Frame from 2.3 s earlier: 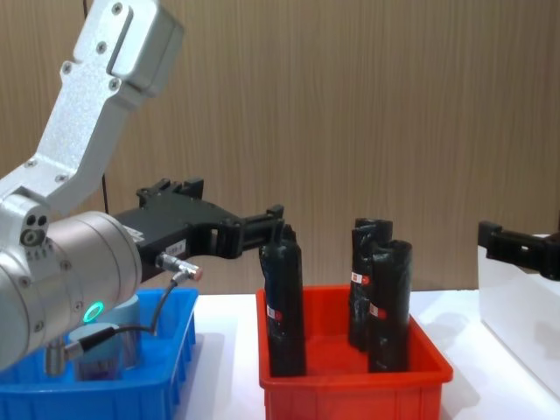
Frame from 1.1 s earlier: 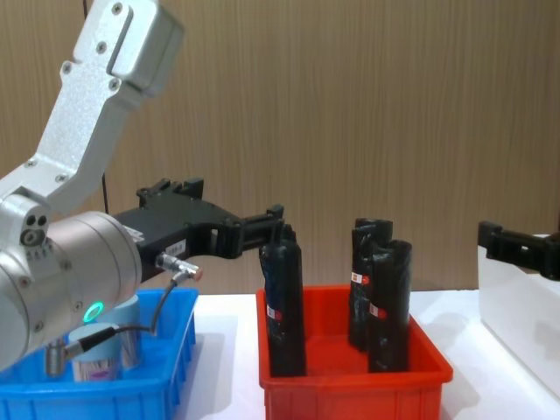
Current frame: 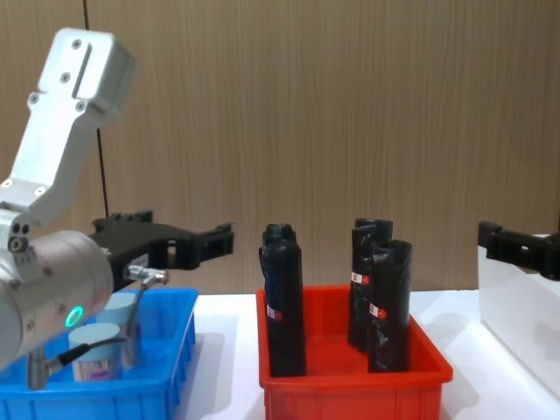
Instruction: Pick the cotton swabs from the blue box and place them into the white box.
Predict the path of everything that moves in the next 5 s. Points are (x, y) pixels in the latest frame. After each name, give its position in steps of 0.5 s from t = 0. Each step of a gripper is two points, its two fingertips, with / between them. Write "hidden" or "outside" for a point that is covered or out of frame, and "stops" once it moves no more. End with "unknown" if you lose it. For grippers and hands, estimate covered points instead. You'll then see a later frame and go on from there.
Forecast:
cotton swab jar with blue lid: (95, 354) (95, 354) (95, 354) (95, 354) (95, 354) (95, 354) (103, 350) (130, 305) (190, 246) (266, 207) (327, 186)
left gripper: (228, 239)/(147, 220) (180, 259)/(95, 249) (142, 283)/(58, 279) (140, 301)/(64, 297) (138, 318)/(69, 315) (136, 335)/(75, 333) (134, 337)/(85, 333) (162, 287)/(113, 281) (221, 228)/(173, 221) (297, 182)/(253, 176) (359, 156)/(317, 150)

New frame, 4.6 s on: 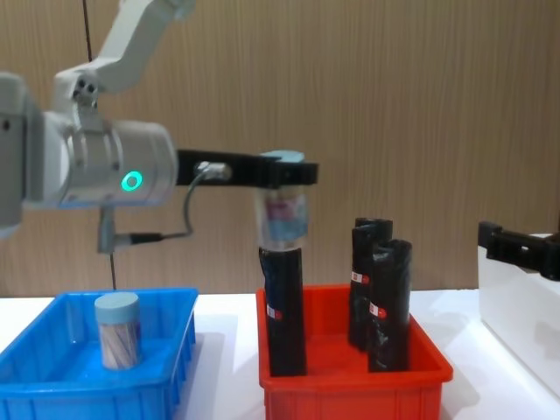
cotton swab jar with blue lid: (282, 200) (332, 184) (352, 177) (358, 175) (360, 174) (360, 174) (360, 174) (359, 174) (358, 173) stops
left gripper: (312, 173)/(270, 168) (363, 154)/(322, 149) (384, 146)/(342, 140) (390, 143)/(348, 138) (392, 142)/(350, 136) (392, 142)/(350, 136) (392, 142)/(350, 136) (392, 142)/(350, 136) (392, 141)/(350, 136) (393, 141)/(349, 135) (397, 141)/(346, 132)
right gripper: (483, 234)/(558, 222) (483, 234)/(558, 222) (477, 236)/(554, 222) (448, 243)/(524, 222) (410, 240)/(480, 219) (379, 227)/(445, 209) (348, 214)/(410, 200) (334, 208)/(390, 196) (331, 206)/(380, 196) (330, 203)/(373, 195) (333, 200)/(376, 193)

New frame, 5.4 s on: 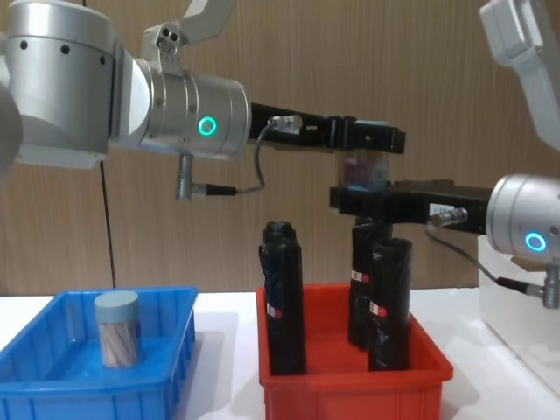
cotton swab jar with blue lid: (364, 168) (426, 174) (488, 181) (541, 199) hidden hidden hidden hidden hidden hidden hidden
left gripper: (401, 142)/(343, 130) (401, 142)/(343, 130) (401, 142)/(343, 130) (401, 142)/(343, 130) (401, 142)/(343, 130) (401, 142)/(343, 130) (401, 142)/(343, 130) (389, 152)/(330, 141) (370, 169)/(309, 158) (351, 186)/(287, 176) (318, 204)/(246, 182)
right gripper: (335, 198)/(378, 191) (398, 205)/(441, 198) (461, 213)/(504, 206) (517, 228)/(558, 220) (538, 243)/(558, 236) (548, 250)/(558, 243) (551, 249)/(558, 242) (550, 249)/(558, 241) (546, 250)/(558, 241) (543, 250)/(558, 241) (526, 248)/(558, 238)

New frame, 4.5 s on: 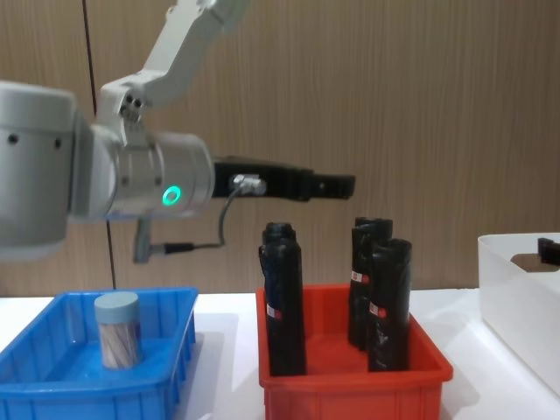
left gripper: (351, 186)/(287, 176) (318, 204)/(246, 182) (285, 222)/(206, 189) (283, 222)/(203, 189) (281, 222)/(200, 189) stops
right gripper: (543, 250)/(558, 241) (526, 248)/(558, 238) (509, 247)/(558, 235) (501, 243)/(558, 231) (492, 239)/(558, 227) (483, 234)/(558, 222) (479, 247)/(551, 234) (463, 259)/(528, 243) (429, 261)/(485, 247) (411, 257)/(462, 245) (392, 253)/(438, 244)

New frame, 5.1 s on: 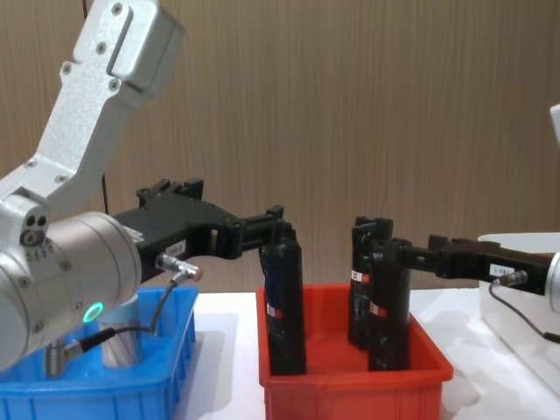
black garbage bag roll: (389, 309) (389, 309) (389, 309) (390, 304) (392, 280) (402, 243) (439, 203) (495, 179) (542, 172) hidden hidden
right gripper: (388, 252)/(433, 244) (382, 255)/(422, 247) (375, 257)/(411, 249) (371, 253)/(404, 246) (378, 225)/(411, 218) (393, 184)/(425, 178) (433, 142)/(464, 137) (489, 118)/(519, 113) (534, 113)/(558, 108) outside outside

